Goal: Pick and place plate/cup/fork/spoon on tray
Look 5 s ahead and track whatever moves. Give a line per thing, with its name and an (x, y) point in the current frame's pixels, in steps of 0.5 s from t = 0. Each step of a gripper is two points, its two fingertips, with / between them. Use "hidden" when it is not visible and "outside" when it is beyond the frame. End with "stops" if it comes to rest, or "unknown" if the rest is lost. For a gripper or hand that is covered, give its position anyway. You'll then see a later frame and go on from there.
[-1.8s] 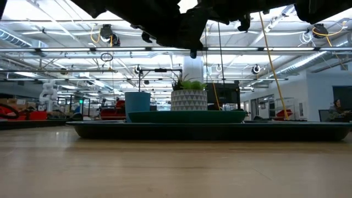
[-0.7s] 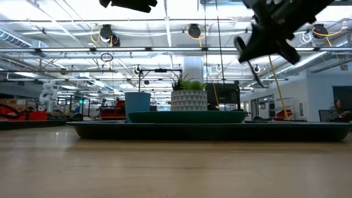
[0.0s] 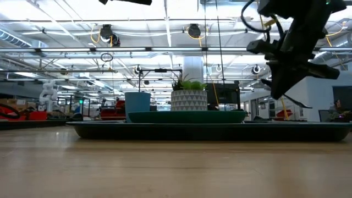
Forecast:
dark spoon: (285, 95) (277, 112) (274, 114) (273, 114) (274, 116) (274, 118) hidden hidden hidden hidden hidden
robot's left gripper: (152, 2)/outside outside outside outside outside stops
robot's right gripper: (273, 95)/(273, 95) (272, 116)/(273, 116) (270, 118)/(270, 118) (269, 117)/(269, 117) (272, 121)/(272, 121) (271, 121)/(272, 121) (270, 124)/(275, 124) (266, 121)/(273, 122) (281, 119)/(289, 120) (293, 121)/(301, 122) (289, 129)/(297, 130)

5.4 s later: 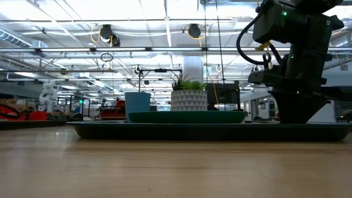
robot's left gripper: outside outside outside outside outside (124, 3)/outside (99, 20)/(99, 20) (98, 40)/(98, 40) (97, 48)/(96, 48) stops
robot's right gripper: (285, 129)/(292, 130) (283, 128)/(290, 129) (261, 95)/(266, 98) (237, 42)/(237, 45) (231, 31)/(231, 31) (235, 41)/(235, 41) (258, 38)/(258, 38) (275, 26)/(275, 26) (283, 20)/(283, 20) (292, 24)/(292, 24) (288, 34)/(288, 34)

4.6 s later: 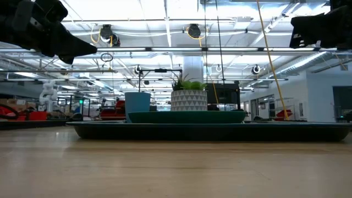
robot's left gripper: (97, 49)/(96, 49) (97, 49)/(96, 49) (97, 49)/(96, 49) (96, 48)/(96, 48) (90, 38)/(89, 38) (93, 35)/(92, 35) (92, 53)/(92, 53) (89, 50)/(88, 50) (83, 50)/(83, 50) (82, 54)/(80, 53) (85, 42)/(85, 42)
robot's right gripper: (295, 22)/(295, 22) (285, 36)/(285, 36) (281, 52)/(281, 52) stops

